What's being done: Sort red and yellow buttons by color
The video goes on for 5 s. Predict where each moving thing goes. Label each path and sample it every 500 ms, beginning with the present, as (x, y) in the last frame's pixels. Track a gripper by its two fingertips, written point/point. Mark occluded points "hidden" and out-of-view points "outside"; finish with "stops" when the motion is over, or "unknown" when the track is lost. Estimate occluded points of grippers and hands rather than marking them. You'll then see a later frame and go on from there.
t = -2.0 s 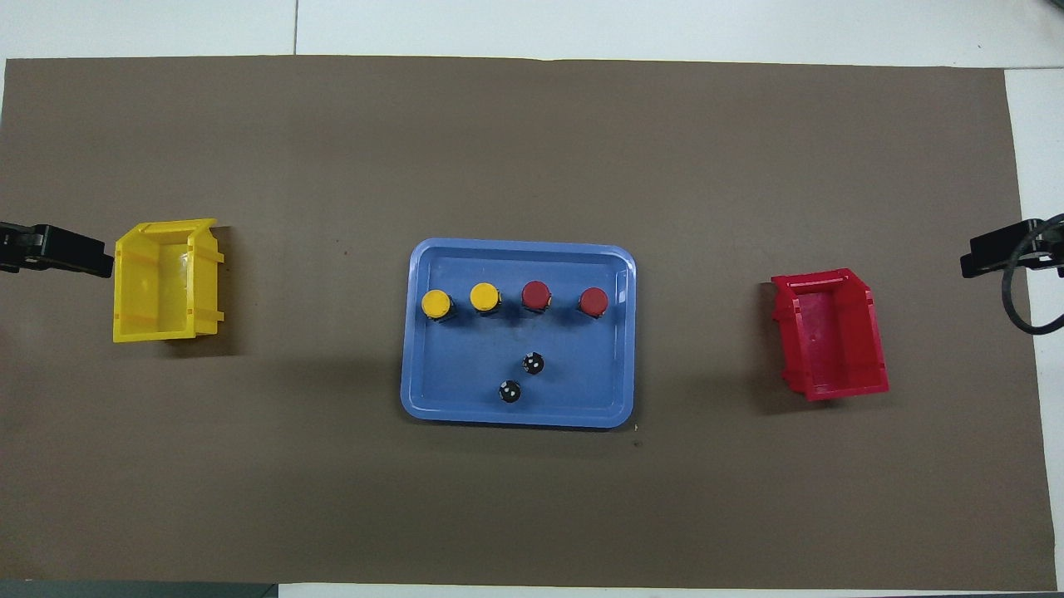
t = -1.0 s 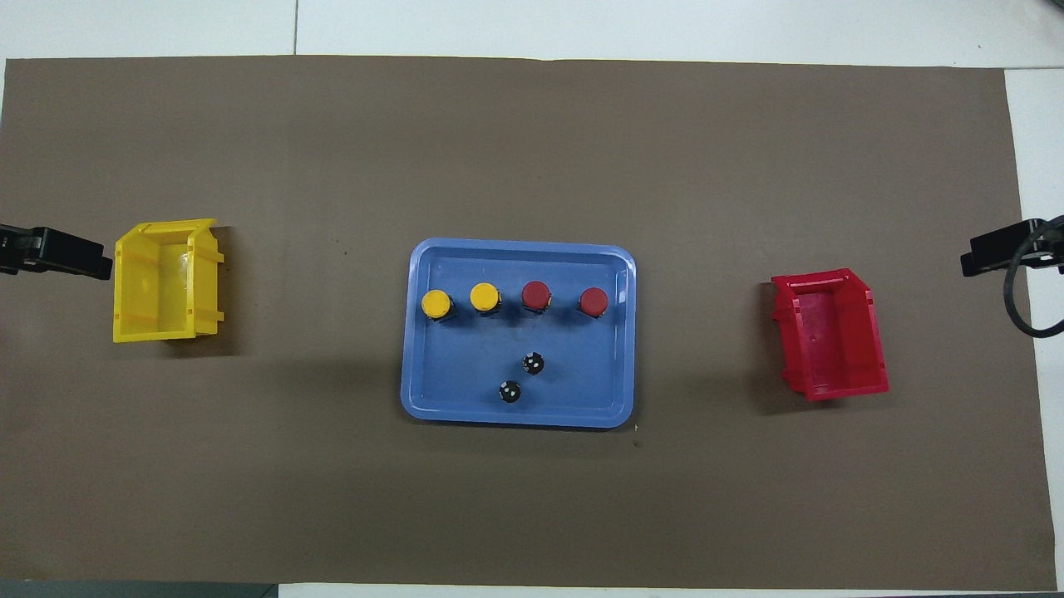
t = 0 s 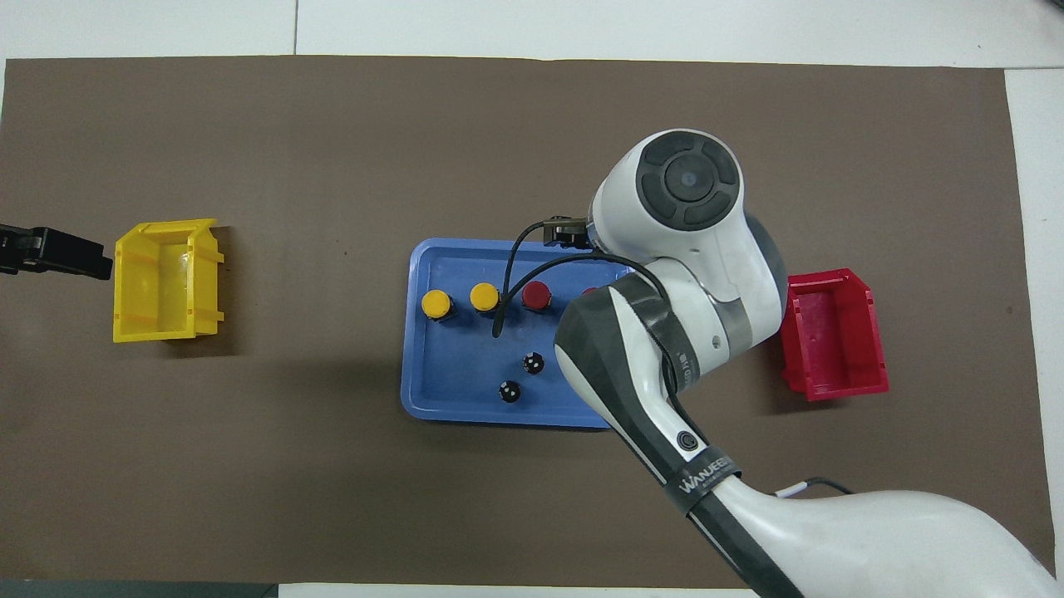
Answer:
red button: (593, 302) hidden hidden (657, 262) (781, 293) (829, 325) (834, 341) (828, 355) stops
yellow button: (436, 304) (436, 304) (436, 304) (436, 304) (436, 304) (436, 304) (436, 304) (436, 304) (353, 285) (192, 267) (119, 285)
robot's left gripper: (101, 267)/(14, 263) (101, 267)/(14, 263) (100, 268)/(13, 264) (87, 268)/outside (217, 253)/(142, 256) (430, 276)/(377, 280) (452, 288)/(403, 292) (455, 297)/(421, 301) (413, 278)/(385, 283) (153, 248)/(122, 250) (122, 278)/(94, 277)
robot's right gripper: (634, 242)/(567, 241) (622, 282)/(562, 282) (612, 298)/(573, 298) (642, 275)/(613, 275) (850, 284)/(819, 287) (862, 315)/(835, 321) (855, 332)/(829, 339) (841, 345)/(816, 351) (860, 337)/(814, 348) (784, 242)/(711, 252) (569, 260)/(504, 258)

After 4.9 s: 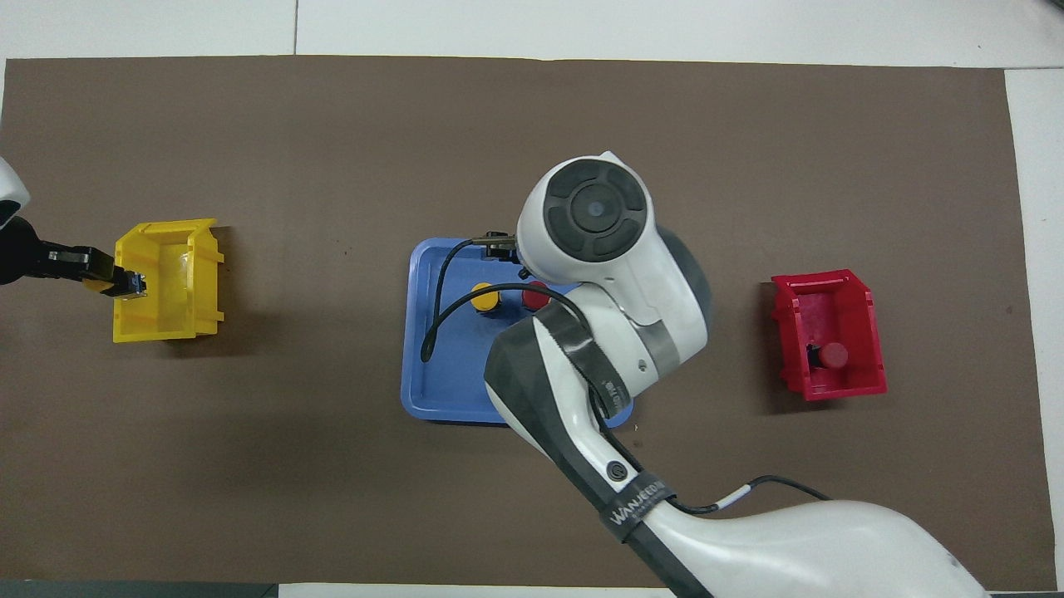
red button: (535, 296) (535, 296) hidden hidden hidden (801, 269) (838, 283) (835, 302) (825, 309) stops
yellow button: (110, 282) (145, 294) (158, 303) (160, 306) hidden (160, 306) stops
yellow button: (484, 297) (484, 297) (484, 297) (484, 297) (484, 297) (484, 297) (484, 297) hidden (479, 279) (358, 252) (146, 254)
robot's left gripper: (112, 272)/(84, 271) (155, 288)/(128, 287) (170, 301)/(141, 300) (158, 281)/(105, 279) (317, 245)/(247, 249) (439, 252)/(372, 263) (506, 271)/(447, 283) (506, 288)/(450, 298) (491, 281)/(466, 288) (302, 223)/(271, 231) (146, 244)/(115, 243)
robot's right gripper: (583, 252)/(514, 249) (569, 270)/(509, 268) (567, 286)/(519, 286) (563, 289)/(518, 289) (553, 288)/(526, 288) (748, 240)/(715, 241) (879, 268)/(850, 274) (857, 292)/(830, 297) (839, 304)/(813, 310) (875, 292)/(817, 304) (961, 267)/(886, 283)

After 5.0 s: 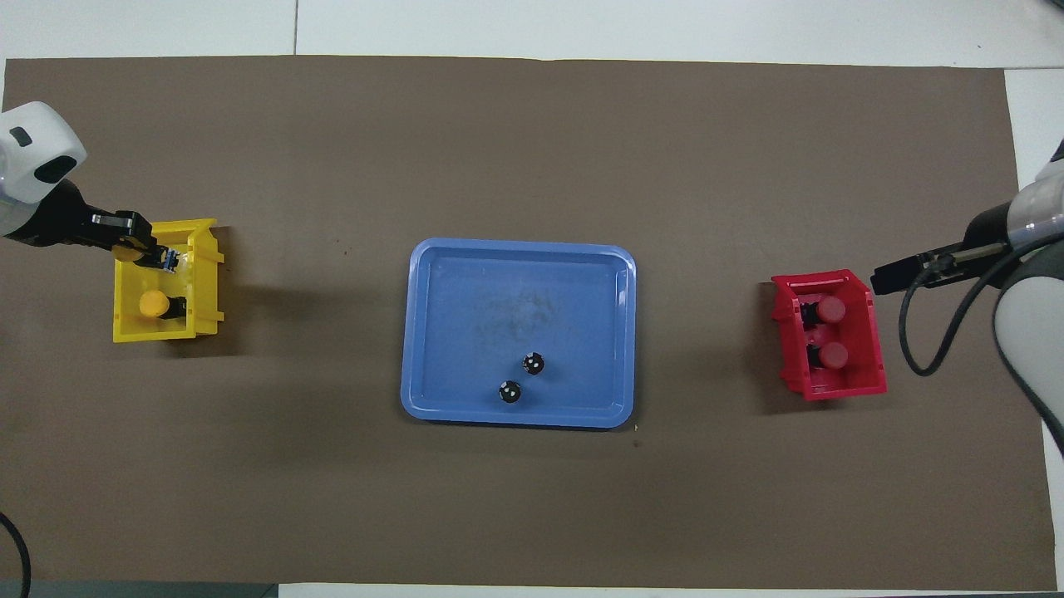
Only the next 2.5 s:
robot's left gripper: (145, 244)/(115, 243) (140, 248)/(111, 248) (173, 247)/(146, 246) (175, 243)/(137, 243) (170, 232)/(108, 232) (137, 222)/(57, 222)
robot's right gripper: (964, 267)/(888, 283) (1056, 270)/(970, 282) (1062, 255)/(976, 266) stops

